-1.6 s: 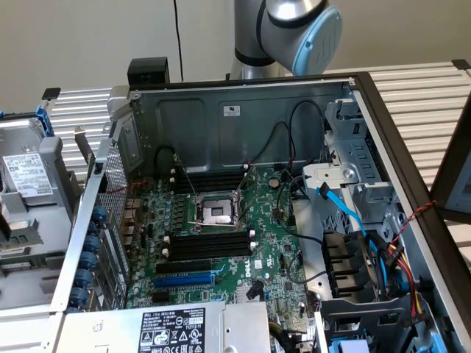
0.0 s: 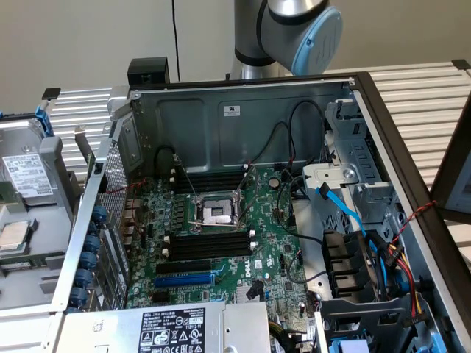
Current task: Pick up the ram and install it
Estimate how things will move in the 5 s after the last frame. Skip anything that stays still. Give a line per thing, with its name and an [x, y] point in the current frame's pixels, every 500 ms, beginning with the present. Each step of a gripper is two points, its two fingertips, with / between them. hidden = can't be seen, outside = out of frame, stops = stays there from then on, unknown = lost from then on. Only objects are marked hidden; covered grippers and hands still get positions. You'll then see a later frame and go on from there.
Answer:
green RAM stick: [0, 193] hidden hidden [0, 172] [0, 162] [0, 151] [3, 147] [10, 142] [25, 140] [43, 138] [61, 136]
black two-finger gripper: outside outside outside outside outside outside outside [21, 142]/[23, 138] [37, 140]/[38, 136] [56, 138]/[58, 133] [76, 136]/[77, 131]

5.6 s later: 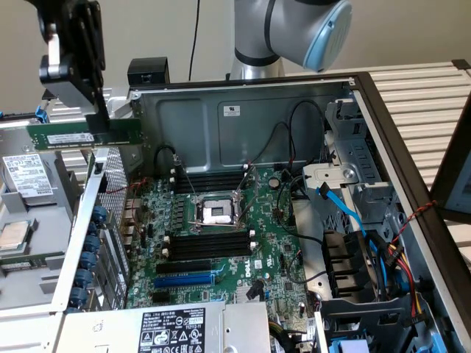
green RAM stick: [85, 135] [104, 133] [123, 131] [142, 129] [161, 128] [180, 126] [187, 125] [191, 125] [191, 125] [191, 126] [192, 133]
black two-finger gripper: [99, 133]/[101, 129] [119, 132]/[120, 127] [139, 130]/[140, 126] [158, 128]/[159, 124] [177, 127]/[178, 123] [196, 126]/[196, 122] [203, 125]/[203, 121] [207, 125]/[207, 121] [207, 125]/[207, 121] [207, 126]/[207, 122] [208, 133]/[208, 128]

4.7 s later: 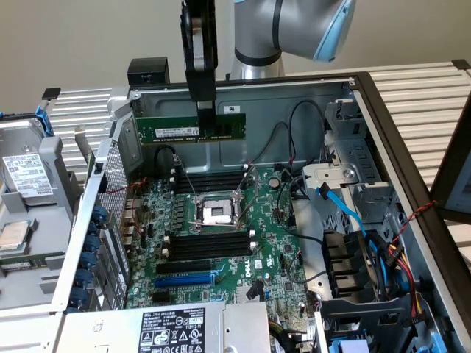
green RAM stick: [191, 129] [192, 135] [195, 142] [198, 148] [202, 153] [205, 158] [209, 163] [213, 168] [212, 173] [212, 177] [209, 182]
black two-finger gripper: [208, 129]/[208, 124] [208, 135]/[208, 131] [210, 142]/[210, 137] [213, 148]/[213, 143] [216, 153]/[216, 149] [220, 158]/[220, 154] [223, 163]/[223, 159] [227, 168]/[227, 164] [226, 173]/[226, 168] [225, 177]/[225, 173] [222, 182]/[222, 178]

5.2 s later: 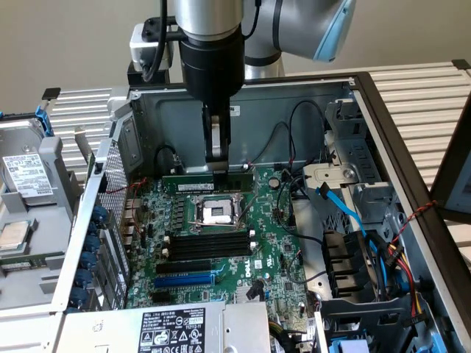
green RAM stick: [208, 185] [204, 191] [202, 197] [202, 207] [203, 214] [205, 221] [206, 227] [207, 232] [207, 237] stops
black two-finger gripper: [221, 184]/[221, 179] [217, 191]/[217, 186] [215, 197]/[215, 192] [214, 206]/[214, 202] [215, 214]/[215, 209] [217, 220]/[217, 216] [219, 227]/[219, 222] [219, 231]/[219, 227] [220, 236]/[220, 231] stops

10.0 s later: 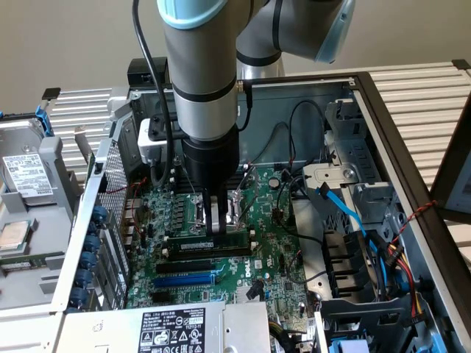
black two-finger gripper: [219, 243]/[219, 239] [219, 243]/[219, 239] [219, 243]/[219, 238] [219, 243]/[218, 235] [219, 243]/[218, 232] [219, 243]/[218, 229] [219, 242]/[218, 229] [219, 239]/[219, 229] [220, 237]/[219, 230] stops

